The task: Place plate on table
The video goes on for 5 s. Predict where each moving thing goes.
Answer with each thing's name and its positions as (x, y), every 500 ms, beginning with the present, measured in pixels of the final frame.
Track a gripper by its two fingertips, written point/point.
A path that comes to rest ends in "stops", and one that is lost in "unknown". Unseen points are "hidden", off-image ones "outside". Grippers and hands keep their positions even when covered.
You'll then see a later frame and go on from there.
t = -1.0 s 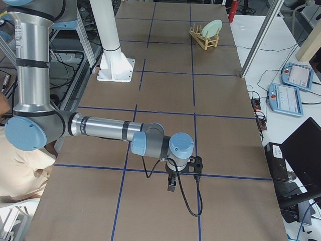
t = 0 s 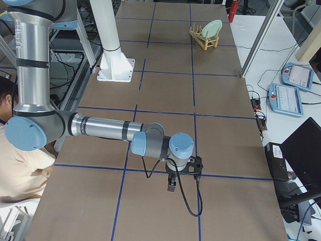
pale green plate: (212, 29) (212, 29) (212, 29) (212, 29) (212, 29) (212, 29) (213, 25) (215, 19) (212, 18) (199, 28) (187, 38)
right gripper: outside outside outside outside (216, 16)/(222, 12) (215, 19)/(222, 15) (217, 18)/(222, 15) (220, 11)/(223, 9) (218, 10)/(219, 10) (207, 24)/(208, 24) (195, 37)/(196, 38)

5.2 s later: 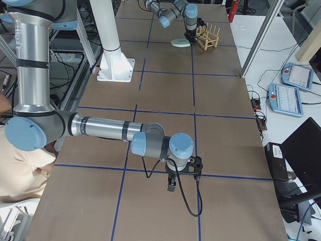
pale green plate: (182, 43) (172, 49) (170, 50) (168, 52) stops
right gripper: (191, 42)/(191, 44) (180, 51)/(180, 54) (186, 41)/(186, 43) (193, 29)/(194, 29) (201, 17)/(202, 16) outside outside outside outside outside outside

